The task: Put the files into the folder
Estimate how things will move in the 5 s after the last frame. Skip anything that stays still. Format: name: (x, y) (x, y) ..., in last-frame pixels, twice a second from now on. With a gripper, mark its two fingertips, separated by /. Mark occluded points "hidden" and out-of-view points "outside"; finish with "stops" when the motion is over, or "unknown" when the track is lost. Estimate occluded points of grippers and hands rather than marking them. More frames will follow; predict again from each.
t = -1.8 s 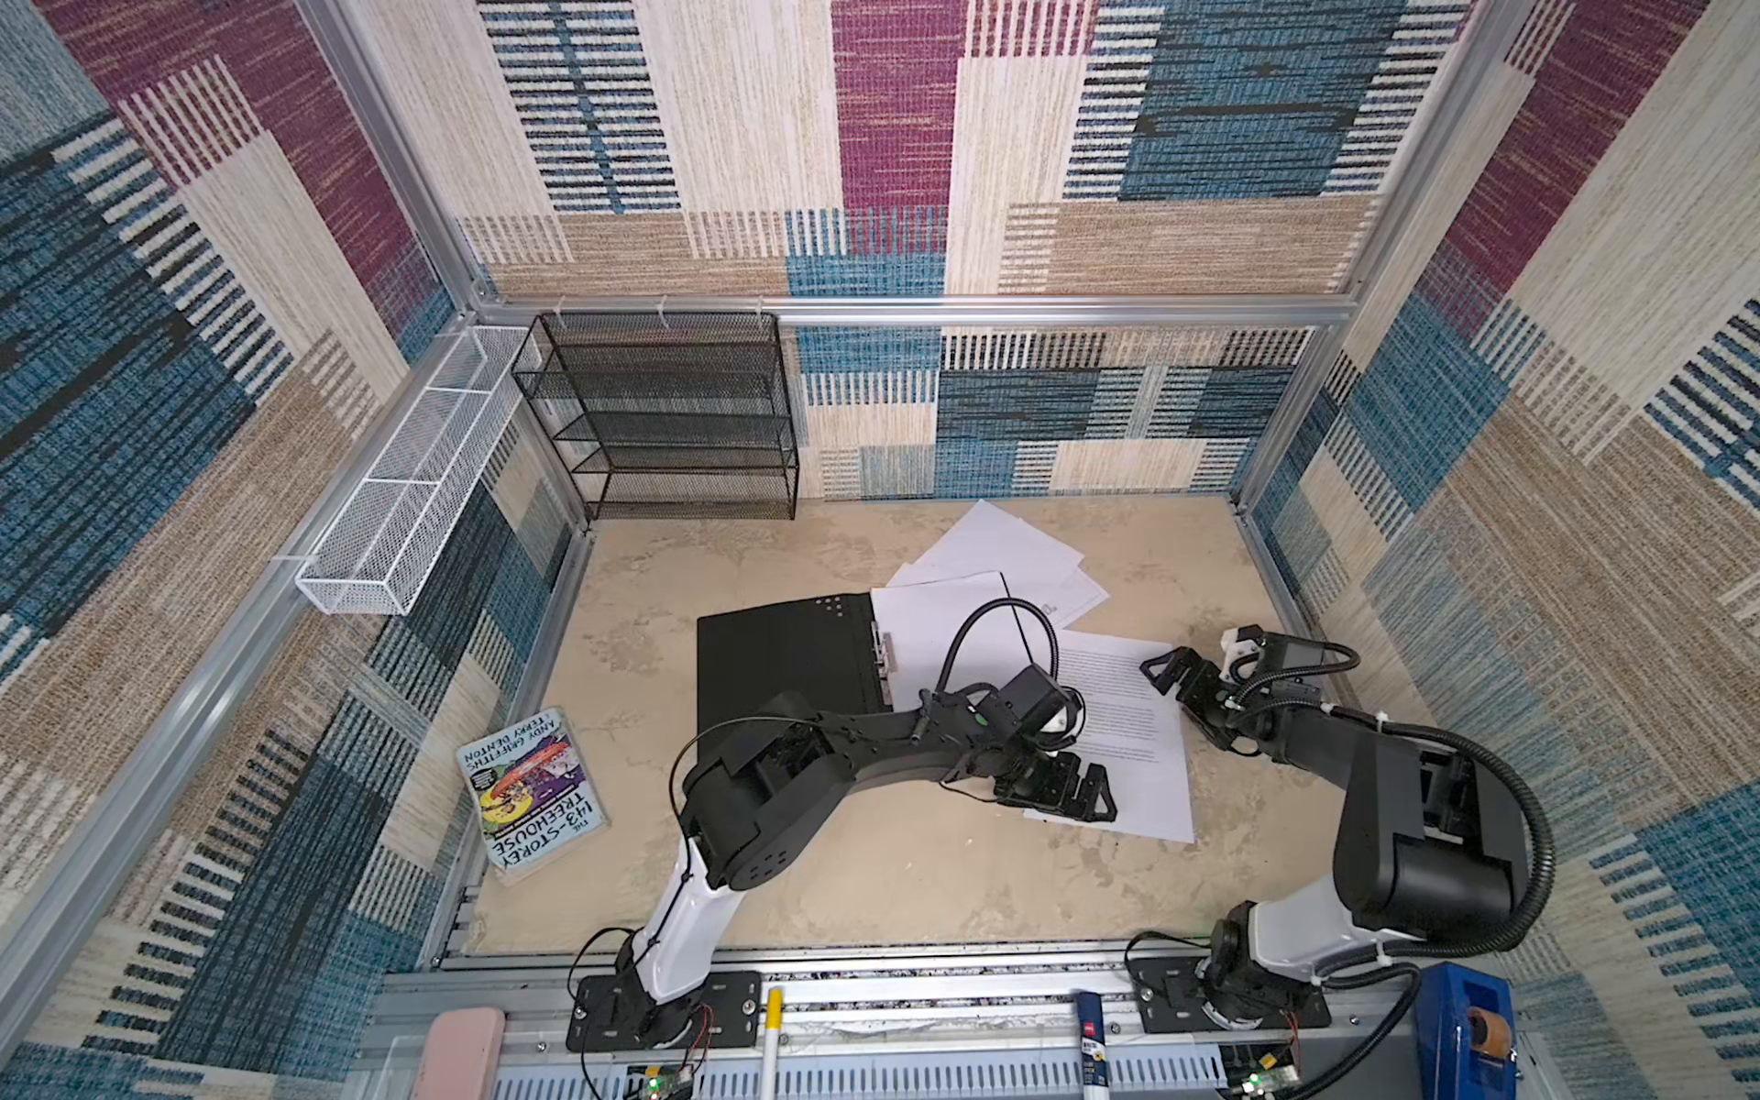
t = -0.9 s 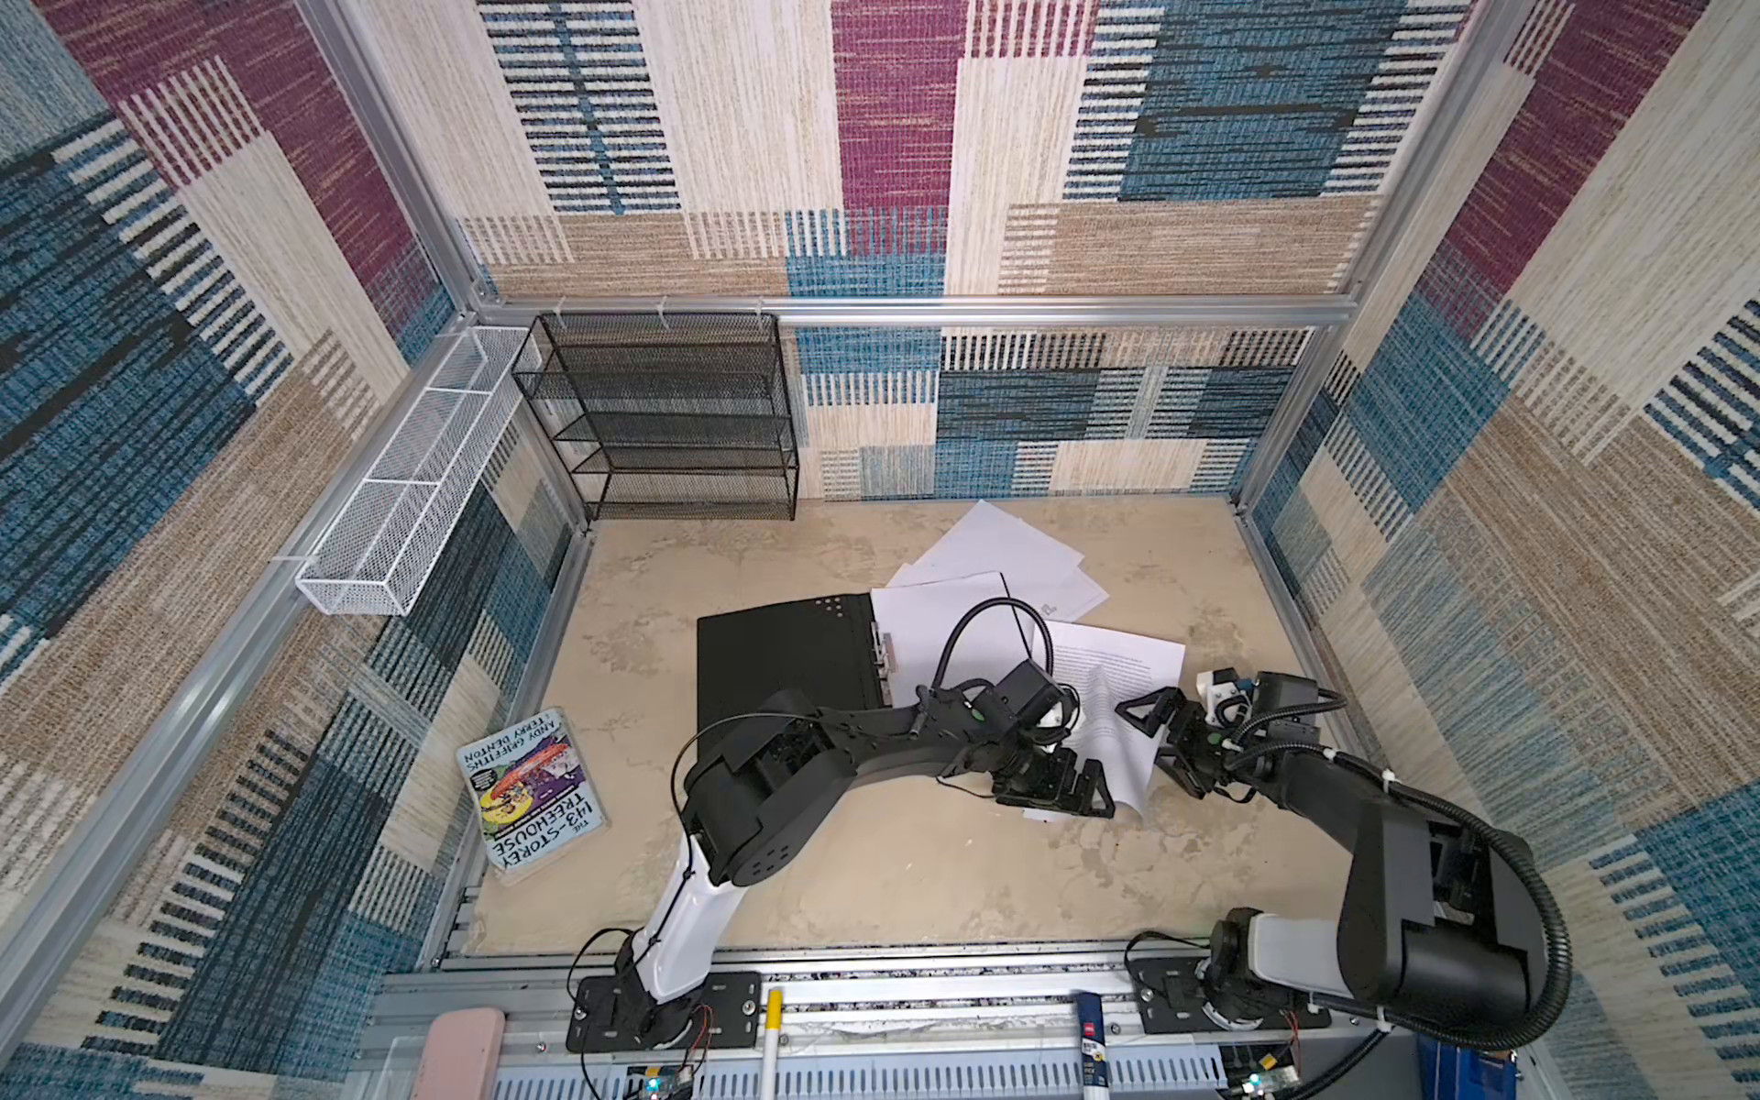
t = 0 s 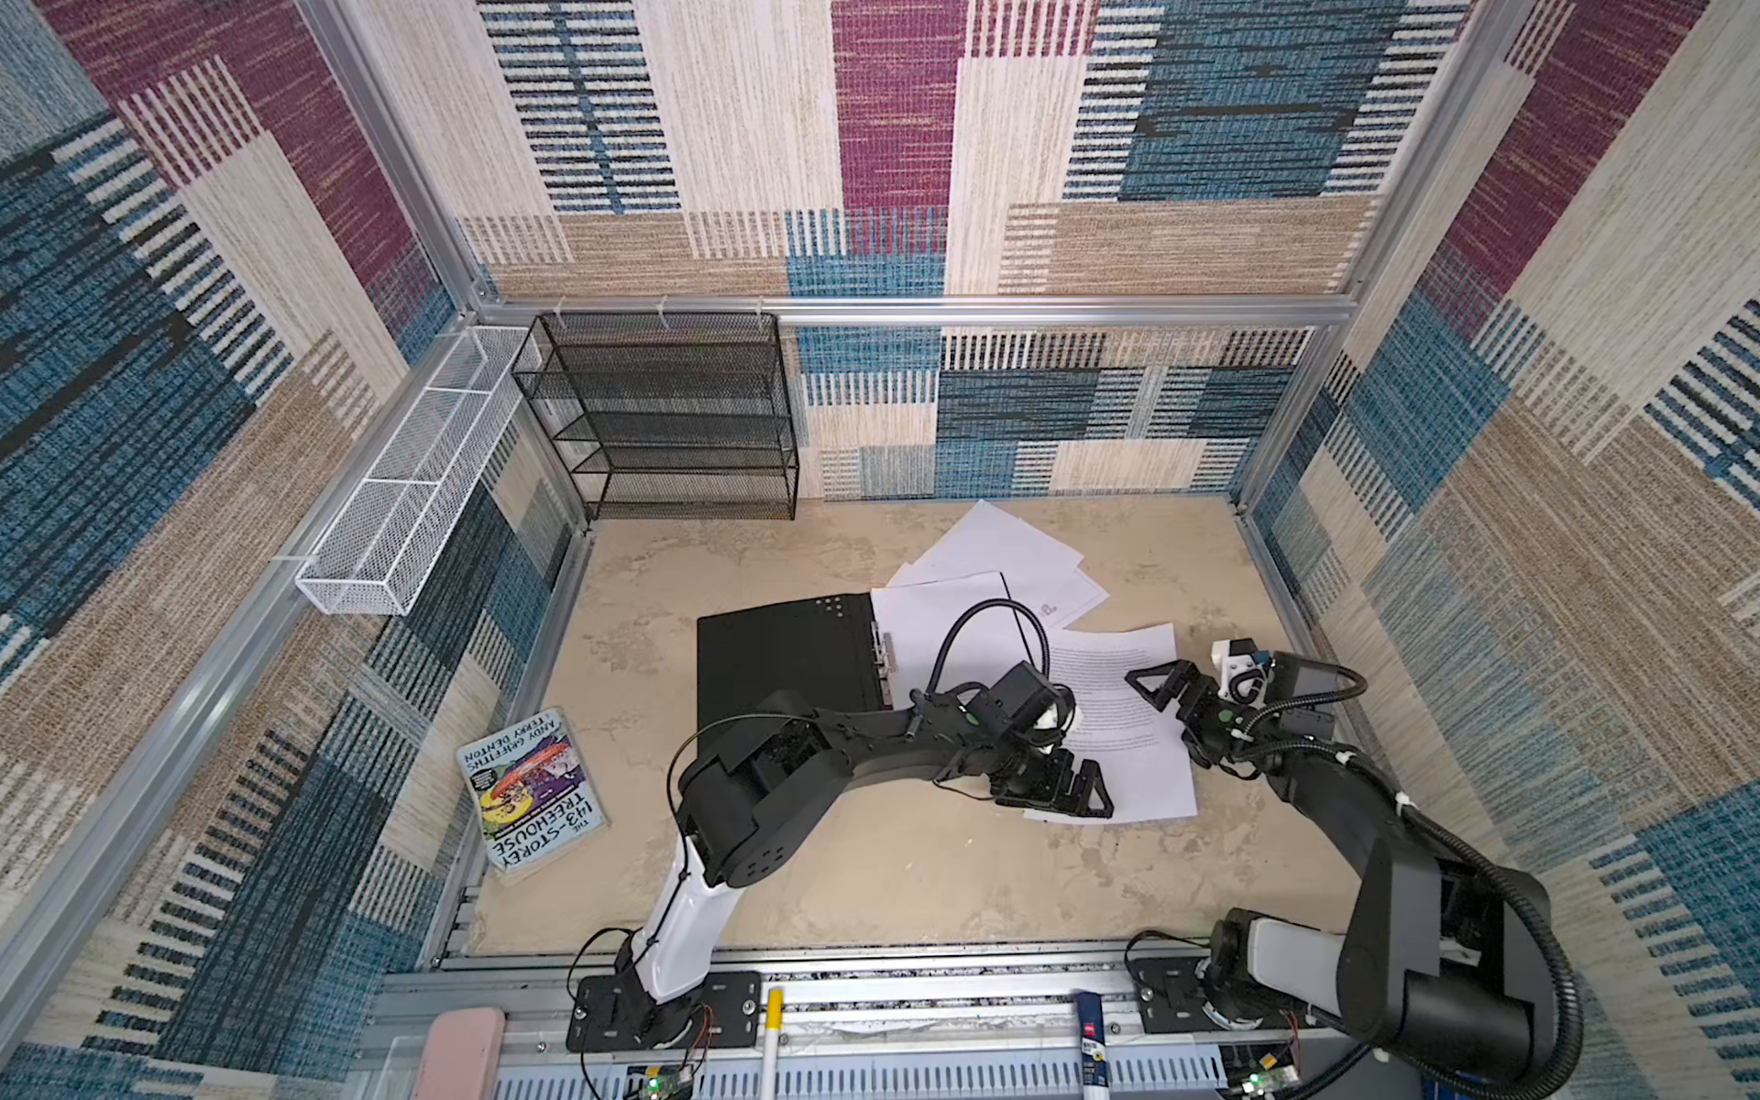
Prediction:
white sheet with printed text: (1108, 723) (1105, 726) (1105, 726) (1079, 691) (1035, 638) (990, 585) (978, 608) (970, 641) (965, 652) stops
left gripper: (1111, 814)/(1095, 764) (1111, 814)/(1095, 764) (1111, 811)/(1095, 762) (1051, 794)/(1038, 744) (962, 767)/(954, 718) (873, 741)/(869, 691) (869, 734)/(863, 689) stops
right gripper: (1125, 676)/(1185, 740) (1139, 707)/(1171, 737) (1158, 723)/(1166, 731) (1125, 684)/(1131, 692) (1072, 621)/(1078, 630) (1019, 558)/(1025, 567) (1013, 584)/(1019, 593) (1014, 622)/(1020, 630) (1007, 630)/(1012, 639) stops

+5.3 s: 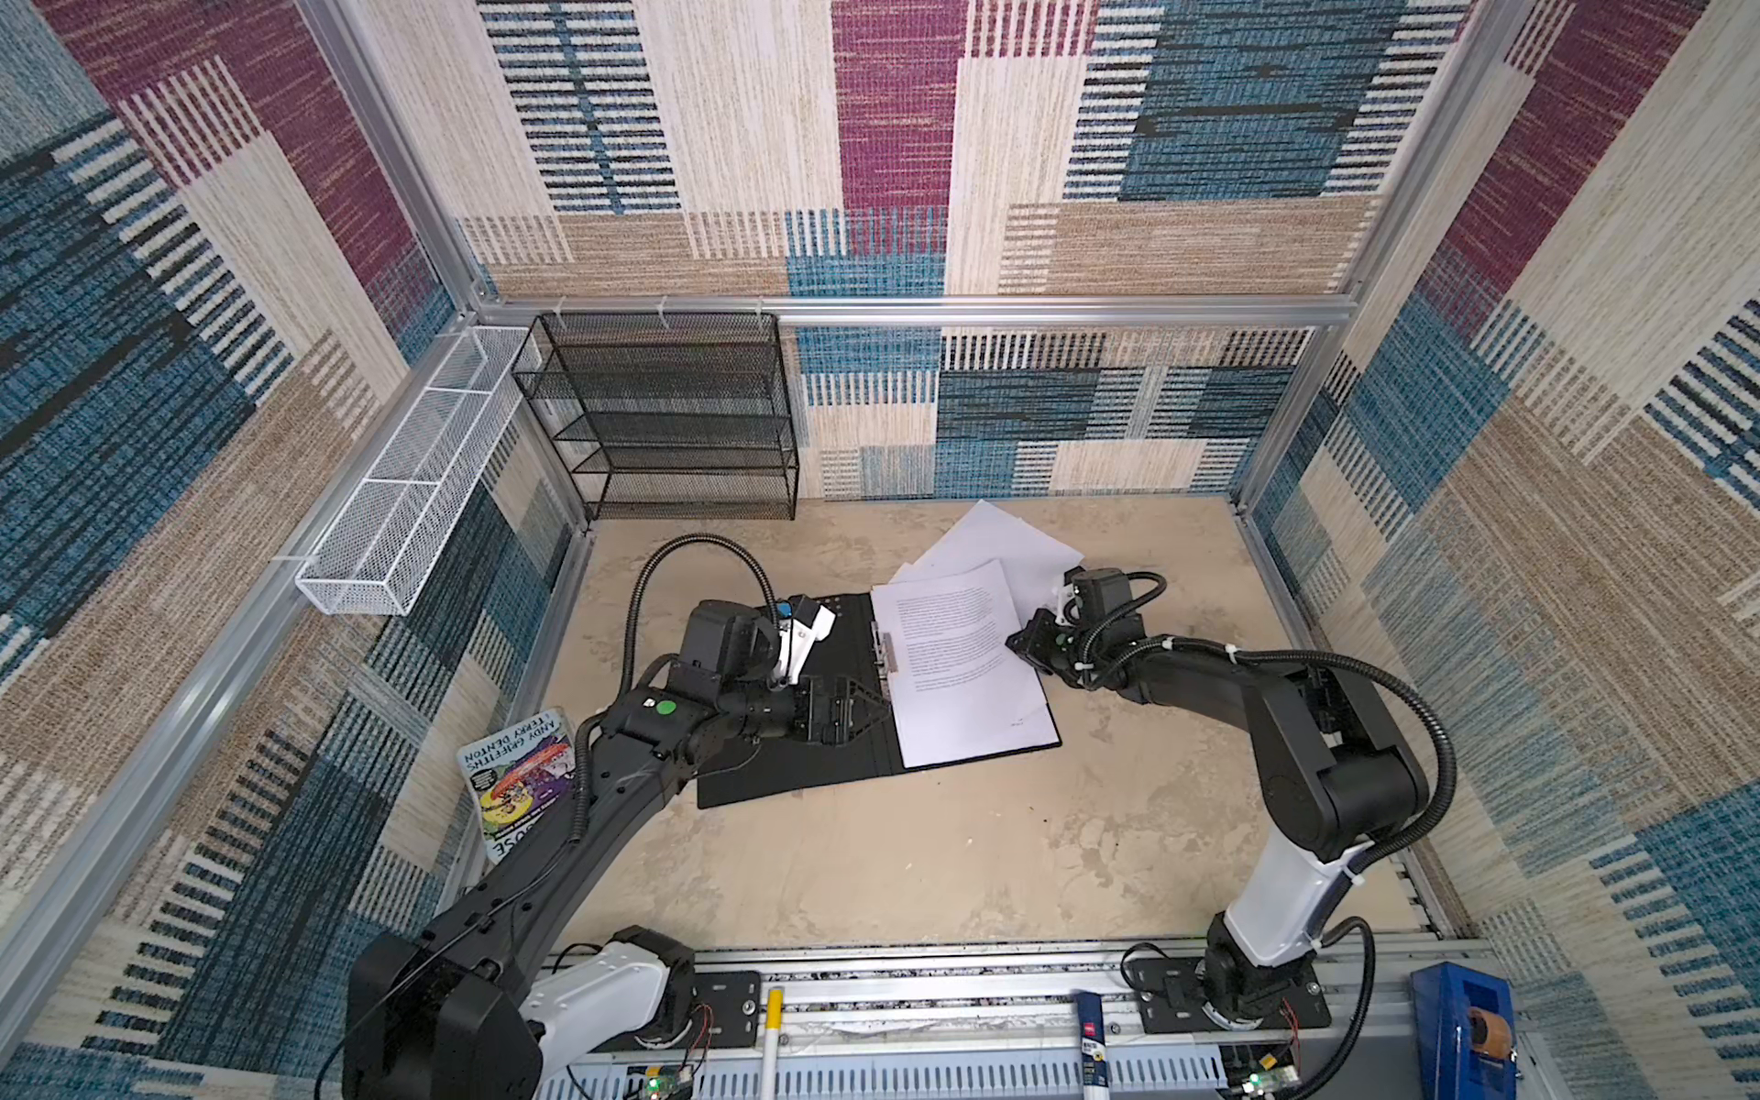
blank white sheet: (982, 583) (982, 583) (982, 583) (982, 583) (982, 583) (982, 583) (984, 585) (1023, 597) (1057, 602) (1064, 602) (1074, 610)
white sheet with technical drawings: (1004, 599) (1004, 599) (1004, 599) (1004, 599) (1004, 599) (1004, 599) (1004, 599) (1033, 605) (1061, 608) (1067, 608) (1077, 615)
left gripper: (877, 726)/(866, 685) (877, 726)/(866, 685) (877, 726)/(866, 685) (877, 726)/(866, 685) (868, 722)/(857, 680) (846, 716)/(833, 677) (814, 725)/(826, 684) (783, 731)/(809, 687) (771, 735)/(800, 684) (788, 733)/(826, 684) (799, 736)/(840, 688)
right gripper: (1004, 641)/(1009, 649) (1006, 646)/(1012, 654) (1003, 646)/(1015, 658) (997, 646)/(1020, 665) (1002, 606)/(1037, 642) (988, 557)/(1024, 591) (986, 571)/(1030, 604) (1033, 588)/(1085, 628) (1071, 580)/(1122, 622) (1040, 613)/(1091, 651) (1044, 650)/(1093, 687)

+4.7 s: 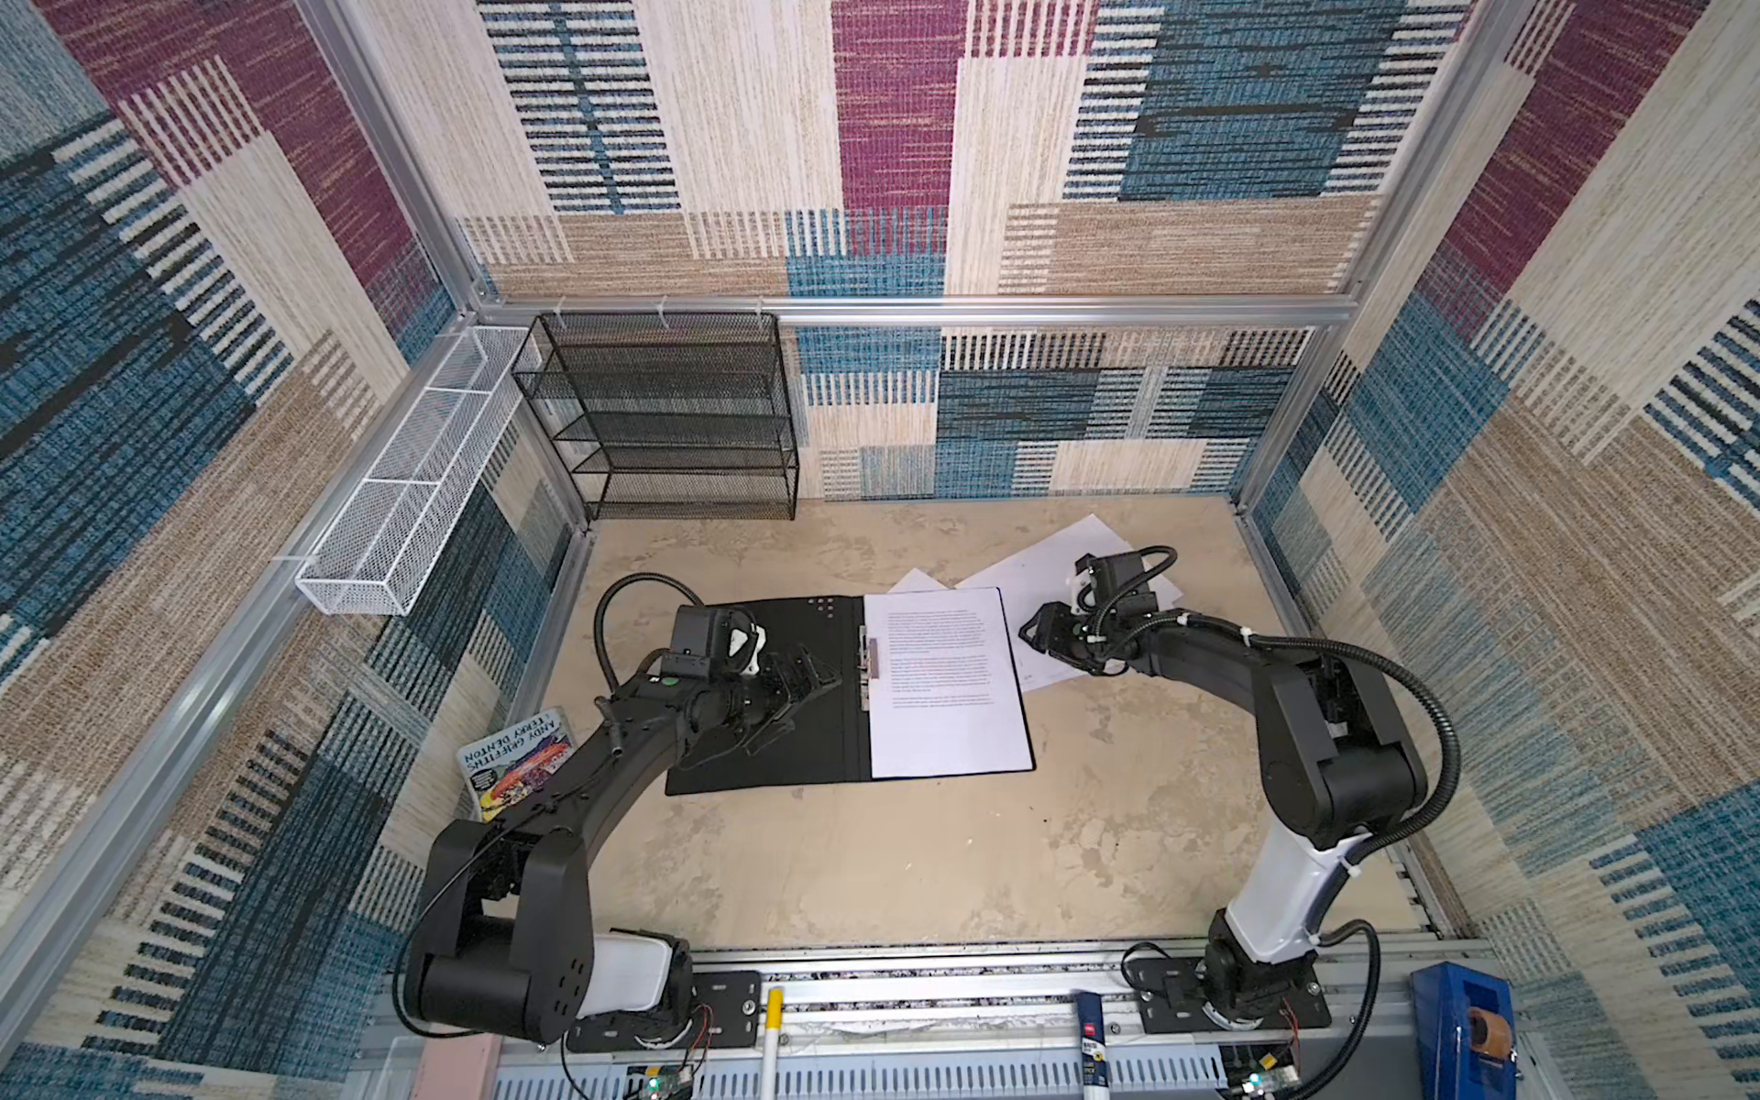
blank white sheet: (1064, 602) (1079, 614) (1094, 625) (1097, 627) (1097, 627) (1097, 627) (1104, 638) (1136, 690) stops
white sheet with technical drawings: (1067, 608) (1082, 619) (1097, 630) (1100, 632) (1100, 632) (1100, 632) (1106, 644) (1136, 696) stops
left gripper: (797, 731)/(839, 685) (800, 738)/(840, 690) (802, 744)/(841, 695) (836, 745)/(873, 704) (881, 744)/(907, 709) (943, 735)/(917, 690) (982, 743)/(951, 693) (1027, 744)/(997, 695) (1124, 724)/(1108, 677) (1140, 727)/(1130, 683) (1129, 733)/(1116, 689)
right gripper: (1020, 632)/(1073, 668) (1055, 659)/(1104, 697) (1090, 685)/(1135, 726) (1078, 689)/(1125, 729) (1056, 677)/(1106, 715) (1044, 626)/(1093, 662) (1026, 647)/(1075, 678) (1093, 701)/(1140, 749) (1158, 662)/(1207, 723) (1174, 663)/(1225, 727) (1170, 651)/(1219, 708)

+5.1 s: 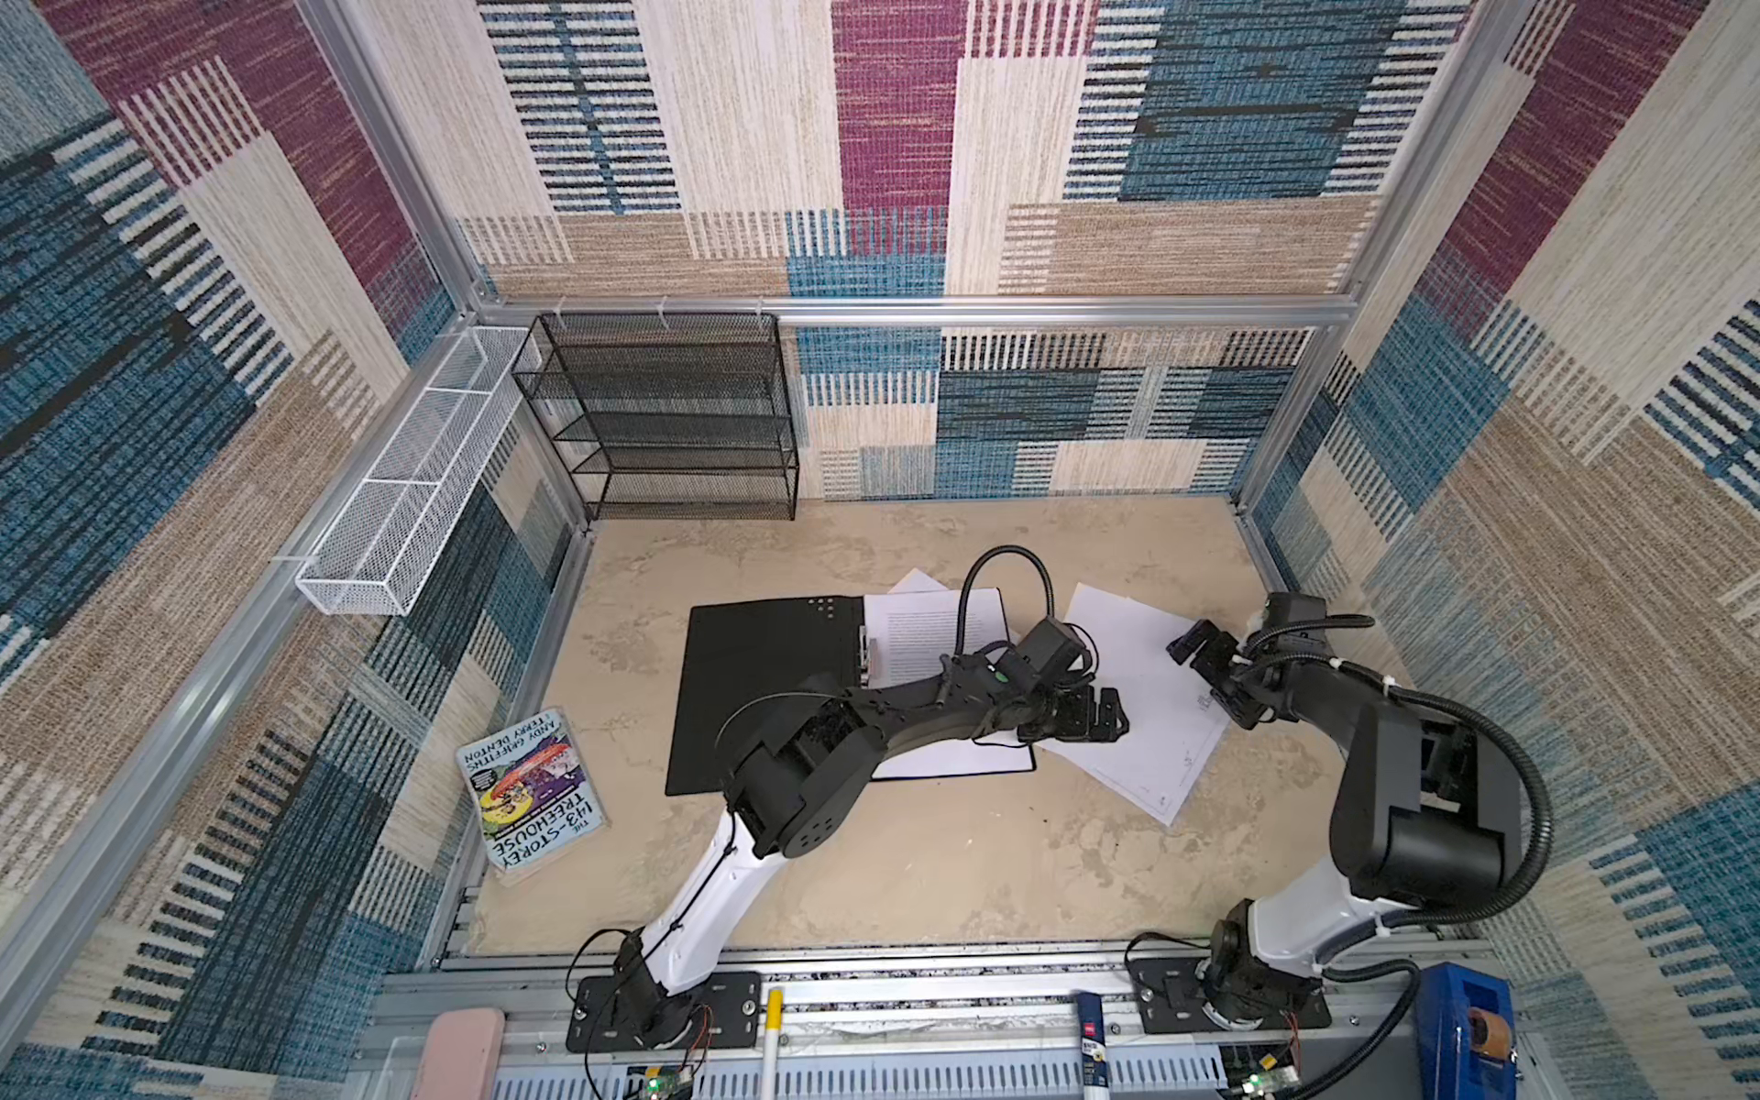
blank white sheet: (1130, 696) (1127, 690) (1117, 679) (1118, 682) (1119, 686) (1118, 683) (1117, 678) (1120, 633) (1066, 587) (973, 616) (950, 676)
left gripper: (1127, 734)/(1114, 690) (1127, 734)/(1114, 690) (1127, 731)/(1114, 687) (1126, 731)/(1113, 687) (1125, 731)/(1111, 687) (1125, 731)/(1110, 687) (1125, 731)/(1109, 687) (1134, 693)/(1110, 645) (946, 662)/(920, 622) (845, 738)/(842, 691) (840, 755)/(837, 708)
right gripper: (1169, 649)/(1218, 704) (1152, 635)/(1205, 693) (1130, 641)/(1191, 701) (1130, 643)/(1187, 703) (1126, 646)/(1181, 702) (1136, 653)/(1175, 691) (1152, 661)/(1167, 677) (1157, 614)/(1165, 625) (1053, 556)/(1059, 564) (994, 590)/(1000, 598) (998, 651)/(1003, 659)

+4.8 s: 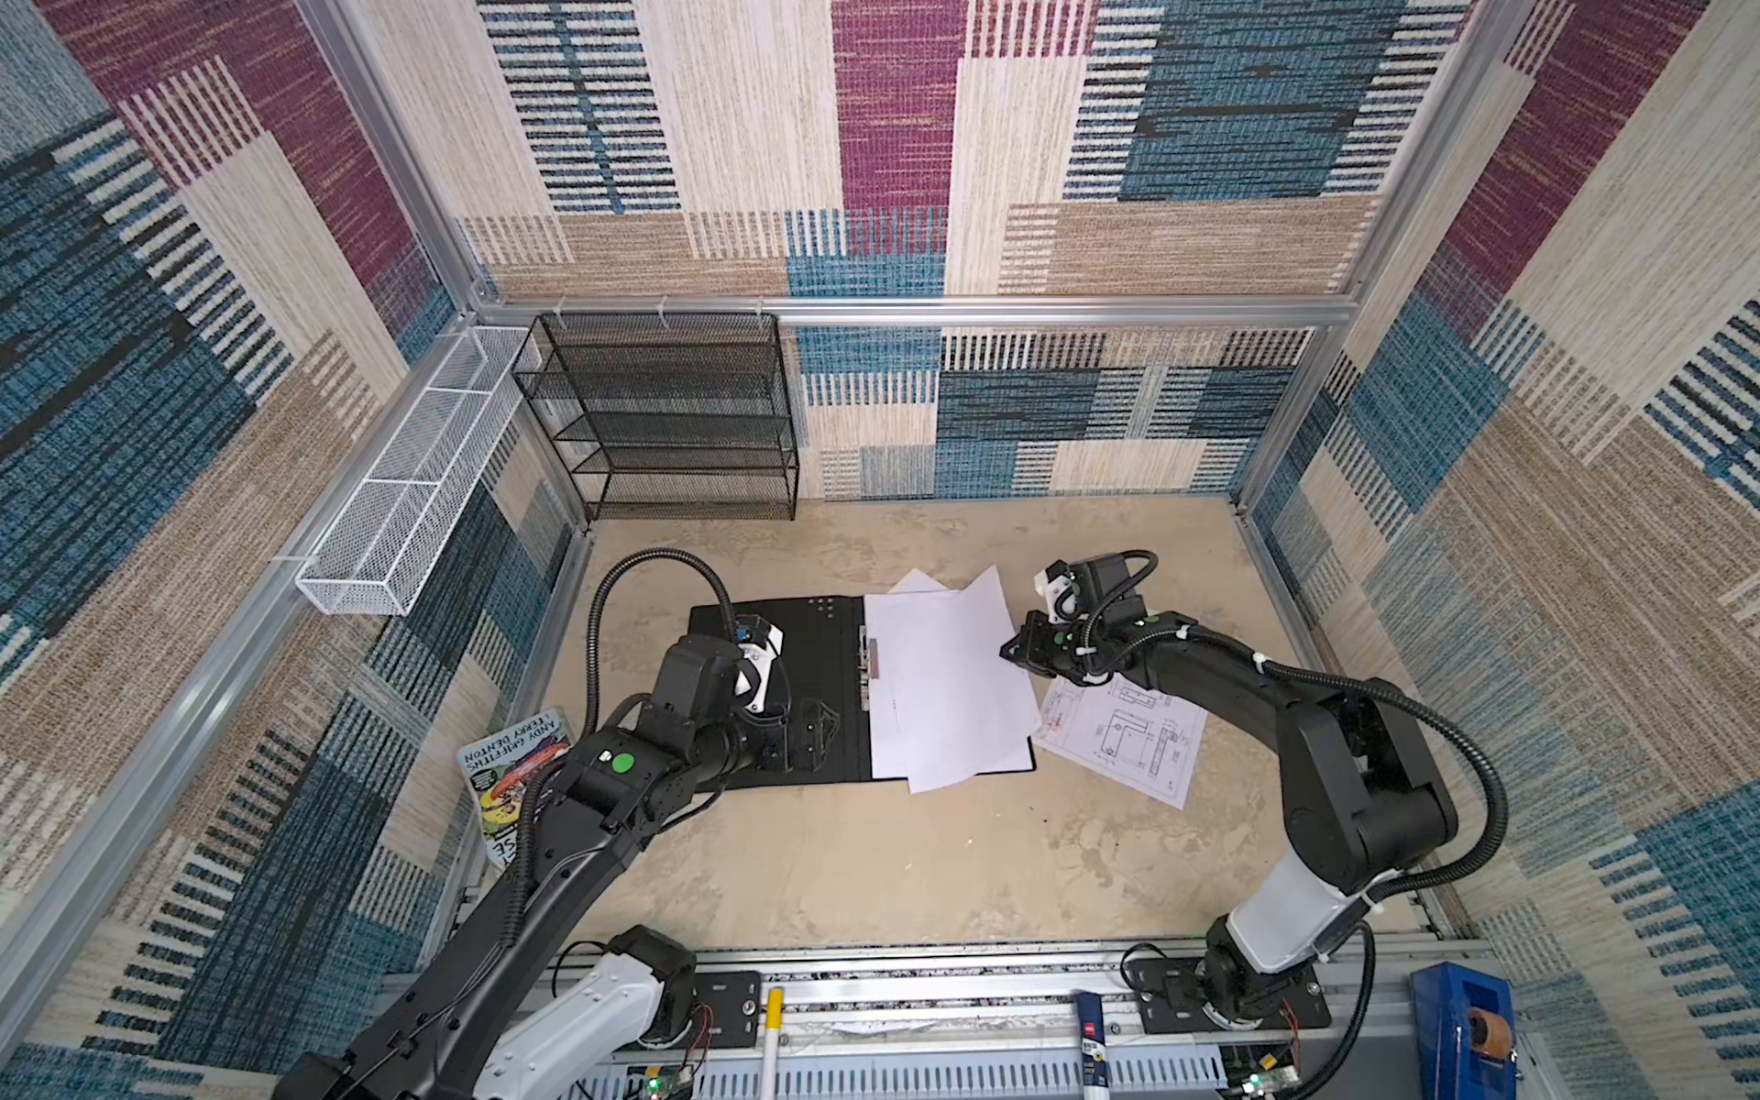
left gripper: (839, 754)/(836, 707) (843, 757)/(840, 711) (844, 759)/(841, 712) (844, 757)/(839, 710) (844, 754)/(839, 707) (842, 752)/(839, 705) (851, 747)/(844, 702) (951, 747)/(930, 702) (1072, 741)/(1059, 695) (1136, 740)/(1130, 695) (1117, 745)/(1114, 698)
right gripper: (998, 649)/(1004, 657) (996, 655)/(1002, 663) (991, 659)/(997, 668) (988, 660)/(993, 668) (985, 660)/(991, 668) (977, 654)/(1008, 678) (1032, 635)/(1077, 673) (1140, 654)/(1187, 701) (1161, 665)/(1206, 715) (1175, 668)/(1219, 720) (1171, 654)/(1218, 709)

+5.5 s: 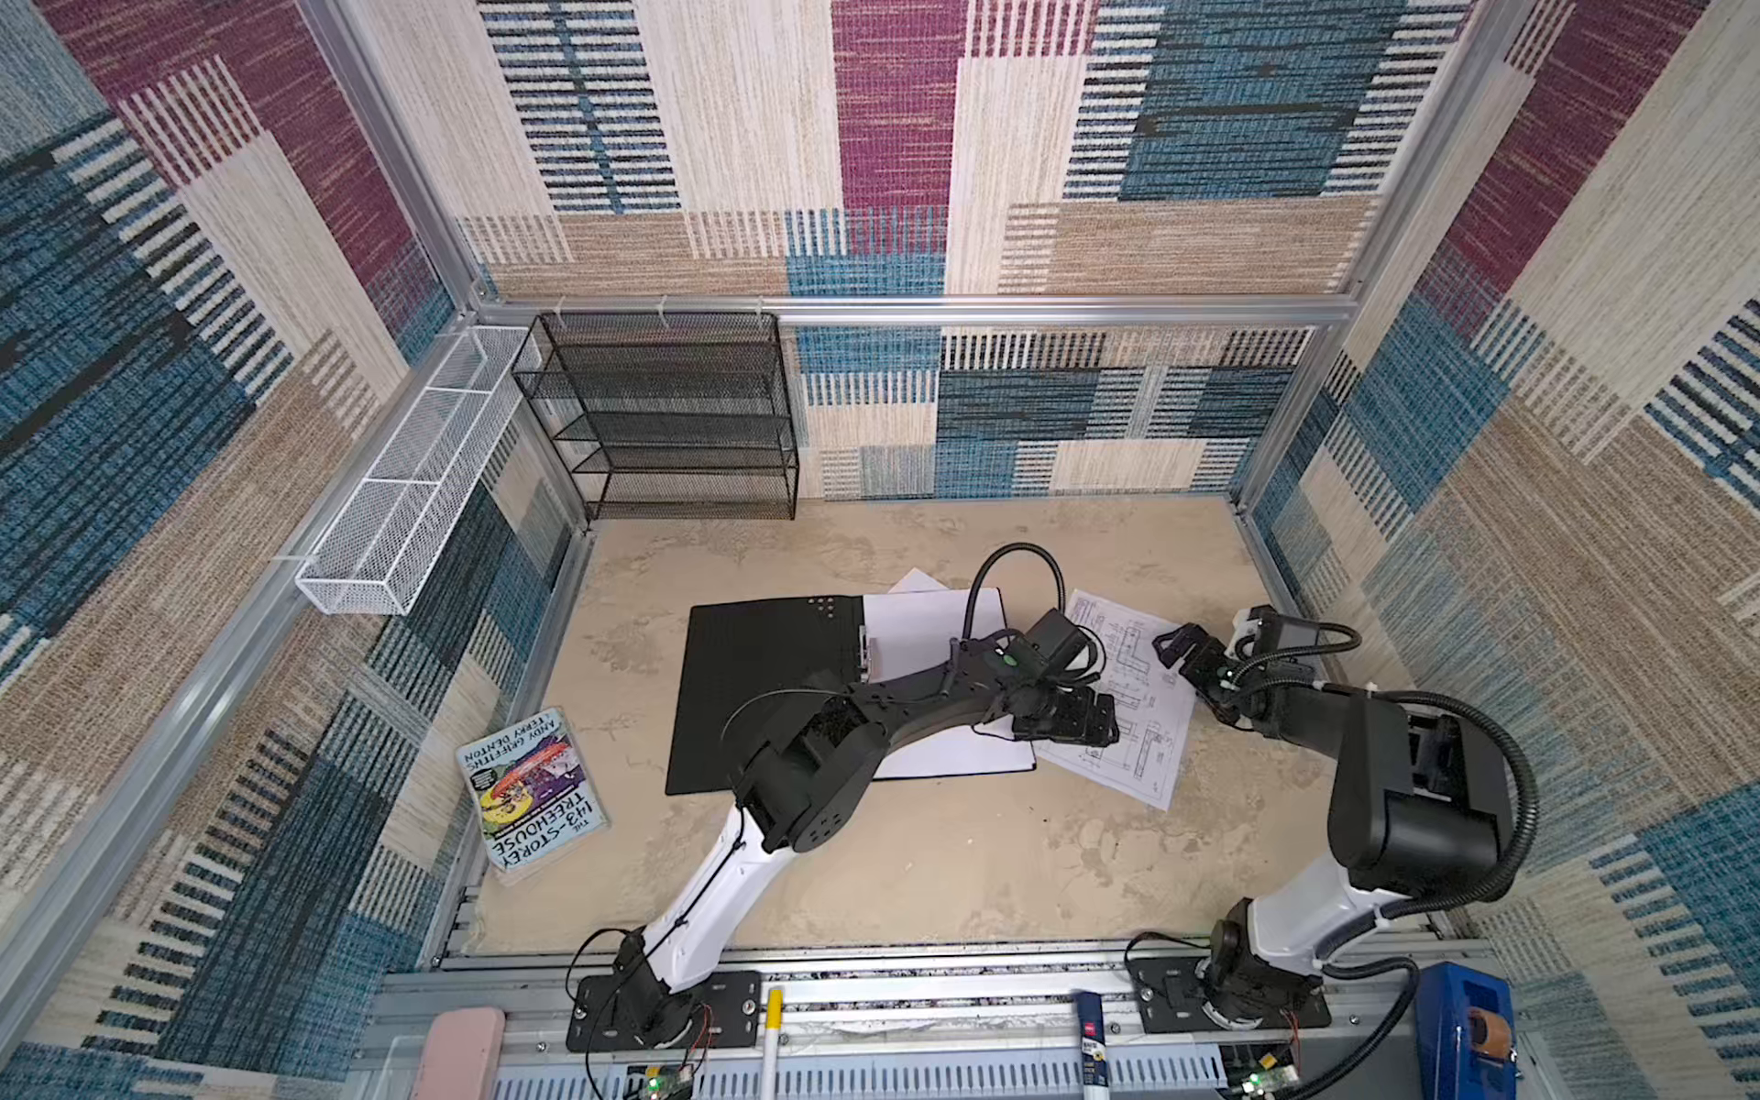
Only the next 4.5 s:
right gripper: (1155, 643)/(1202, 698) (1130, 663)/(1171, 712) (1126, 683)/(1160, 735) (1158, 648)/(1202, 707) (1159, 653)/(1208, 707) (1134, 648)/(1182, 700) (1112, 663)/(1162, 719) (1120, 662)/(1174, 724) (1130, 649)/(1185, 712) (1143, 668)/(1181, 706)

